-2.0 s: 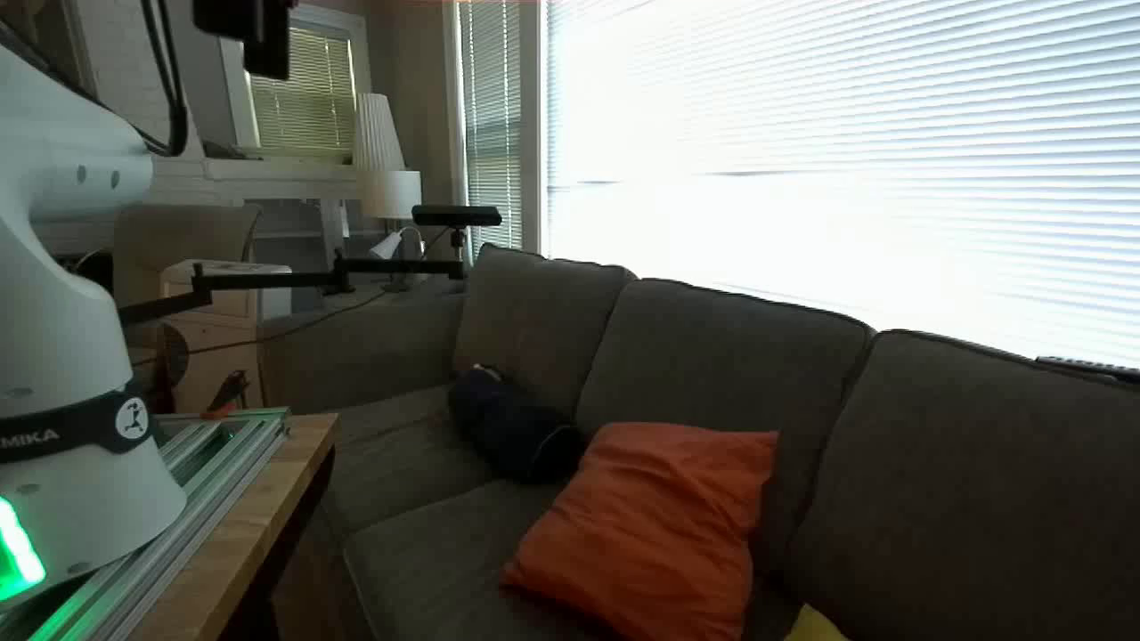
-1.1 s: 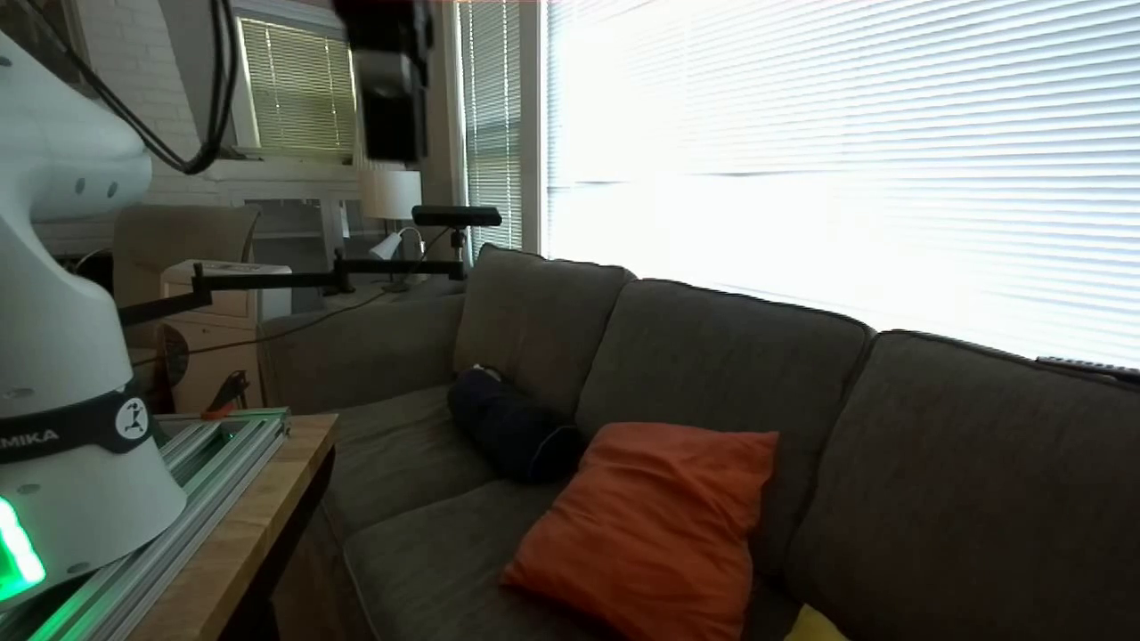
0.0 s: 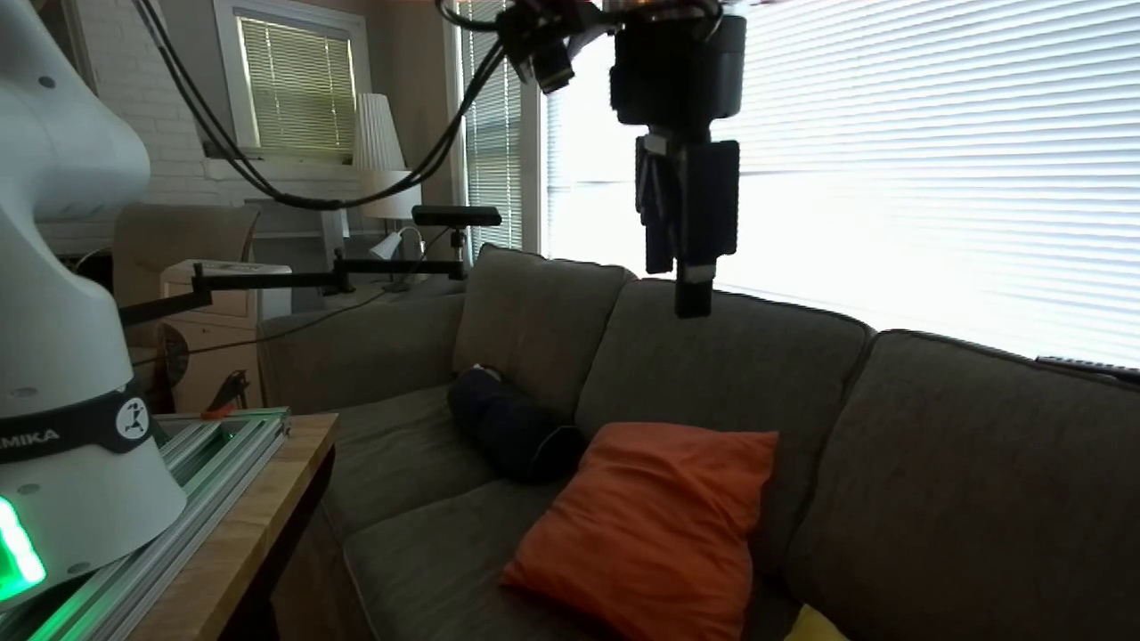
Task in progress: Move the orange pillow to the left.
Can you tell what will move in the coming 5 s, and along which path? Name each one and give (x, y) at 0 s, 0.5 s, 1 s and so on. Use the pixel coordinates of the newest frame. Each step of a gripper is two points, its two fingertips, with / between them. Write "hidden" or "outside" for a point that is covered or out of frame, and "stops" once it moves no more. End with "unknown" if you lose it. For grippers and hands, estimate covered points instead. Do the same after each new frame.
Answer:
gripper: (694, 316)/(663, 277) (729, 341)/(704, 298) (755, 403)/(754, 352) (747, 436)/(753, 388) (750, 439)/(756, 391) (754, 458)/(760, 410) (756, 457)/(762, 412) (740, 458)/(747, 416) (730, 485)/(736, 449) (730, 492)/(732, 479) (739, 468)/(740, 461)

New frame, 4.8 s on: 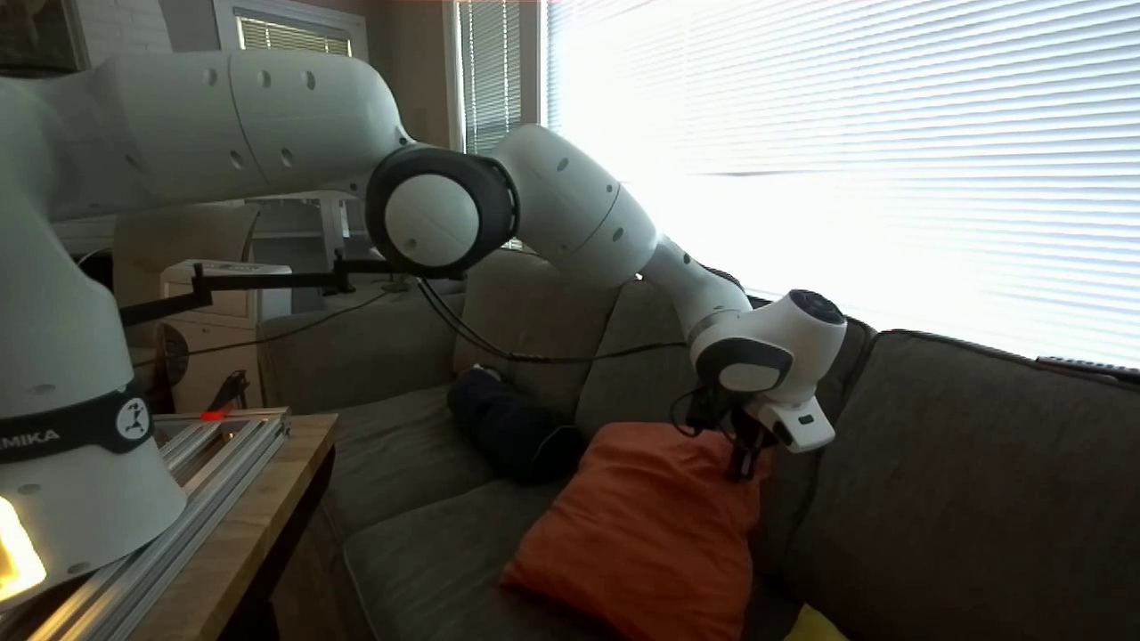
orange pillow: (650, 525) (650, 525) (650, 525) (650, 525) (650, 526) (650, 526) (650, 527) (653, 524) (668, 516) (692, 504) (703, 488)
gripper: (730, 480)/(731, 478) (758, 439)/(760, 419) (755, 448)/(758, 410) (739, 477)/(743, 437) (739, 481)/(743, 441) (726, 484)/(730, 458) (732, 478)/(733, 472) (738, 453)/(739, 450) (736, 406)/(735, 403) (727, 375)/(724, 373) (727, 356)/(724, 356)

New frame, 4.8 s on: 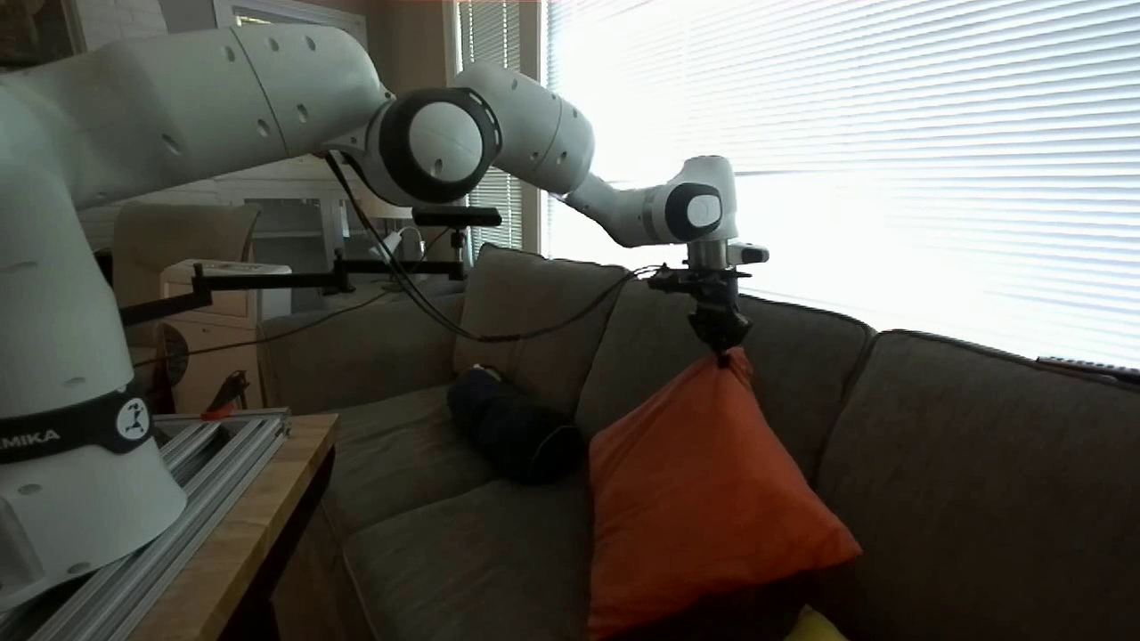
orange pillow: (700, 497) (707, 475) (713, 452) (714, 478) (712, 516) (712, 524) stops
gripper: (724, 366)/(722, 365) (734, 338)/(731, 338) (738, 322)/(735, 323) (738, 328)/(734, 329) (753, 311)/(728, 316) (783, 303)/(745, 301) (842, 322)/(802, 302) (846, 359)/(810, 330) (812, 409)/(796, 374) (756, 419)/(761, 384) (734, 427)/(746, 400)

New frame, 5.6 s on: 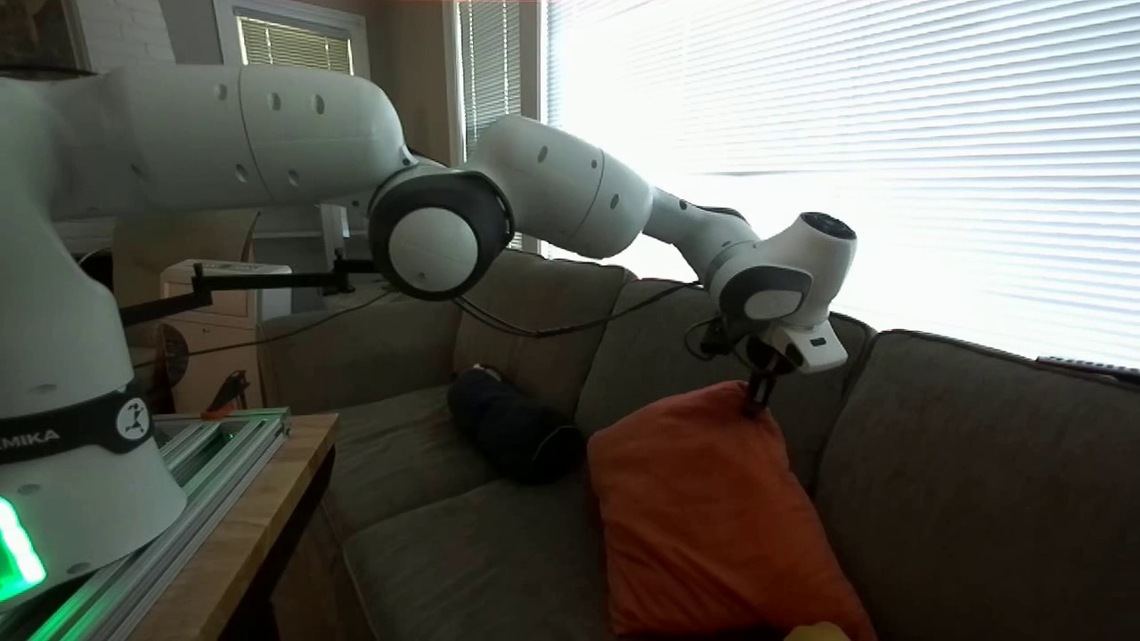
orange pillow: (712, 525) (716, 499) (716, 473) (710, 453) (702, 442) (693, 432) (687, 438) (685, 444) (683, 456) (682, 478) (685, 479)
gripper: (748, 417)/(749, 411) (732, 376)/(731, 375) (710, 332)/(709, 331) (688, 322)/(687, 322) (676, 318)/(675, 317) (663, 312)/(662, 311) (654, 316)/(653, 315) (653, 323)/(651, 322) (654, 328)/(652, 327) (668, 354)/(660, 350) (695, 351)/(669, 340)

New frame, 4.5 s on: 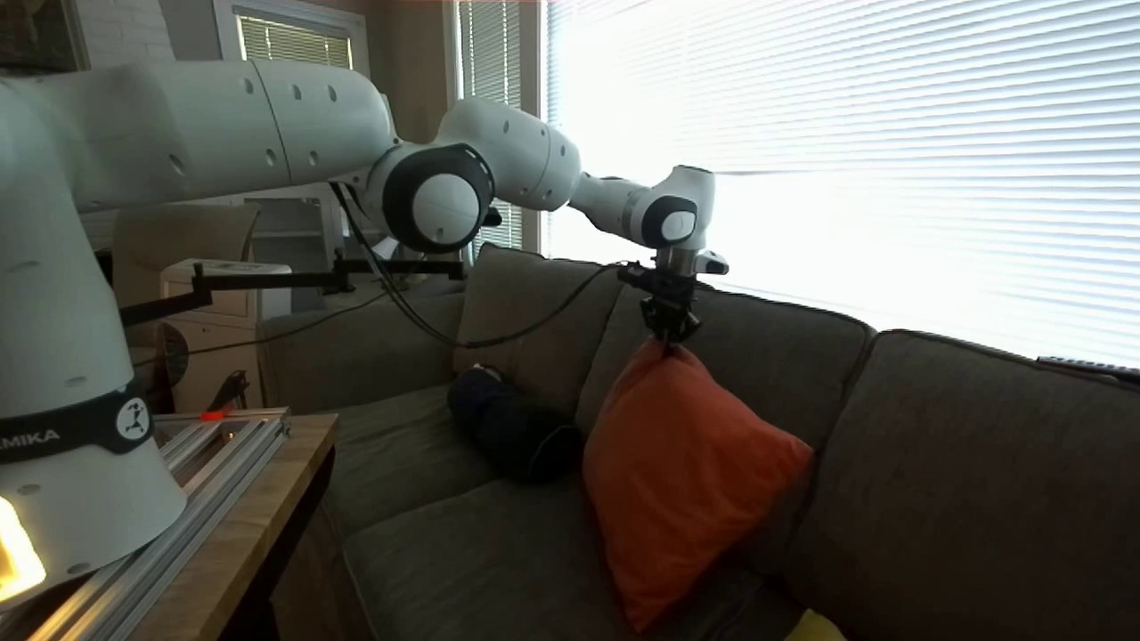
gripper: (668, 355)/(660, 350) (698, 350)/(671, 338) (750, 345)/(714, 330) (781, 390)/(753, 368) (762, 415)/(754, 390) (737, 439)/(747, 415) (743, 440)/(748, 428) (732, 399)/(732, 398) (719, 371)/(719, 370) (711, 351)/(710, 350) (713, 348)/(712, 348)

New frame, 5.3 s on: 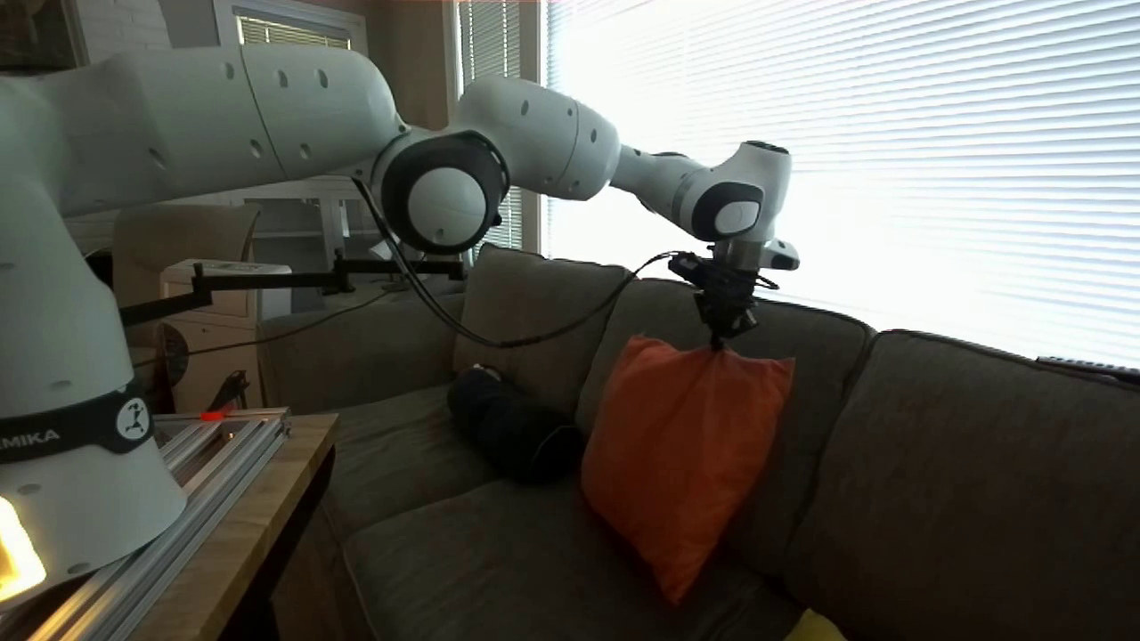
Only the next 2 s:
orange pillow: (682, 458) (682, 454) (684, 452) (707, 491) (707, 488)
gripper: (717, 349)/(716, 348) (716, 345)/(715, 345) (714, 338)/(713, 337) (727, 346)/(710, 337) (741, 340)/(706, 319)

